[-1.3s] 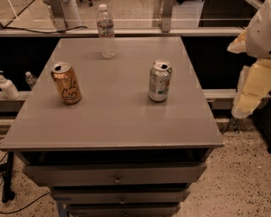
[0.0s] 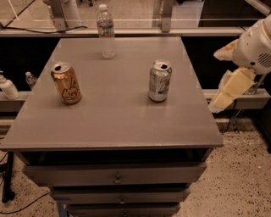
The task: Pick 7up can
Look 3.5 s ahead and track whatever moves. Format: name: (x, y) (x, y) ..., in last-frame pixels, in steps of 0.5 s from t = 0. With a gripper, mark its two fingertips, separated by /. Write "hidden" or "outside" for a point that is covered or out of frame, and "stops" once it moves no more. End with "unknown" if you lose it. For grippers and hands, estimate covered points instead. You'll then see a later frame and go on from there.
silver 7up can: (160, 81) (160, 81) (160, 81) (160, 81) (160, 81) (159, 81) (160, 77) (162, 72)
white gripper with yellow fingers: (215, 55)/(213, 109) (202, 60)/(198, 107) (189, 65)/(184, 106) (177, 66)/(171, 105) (169, 62)/(161, 104) (157, 67)/(150, 93) (155, 65)/(148, 83) (157, 61)/(150, 78)

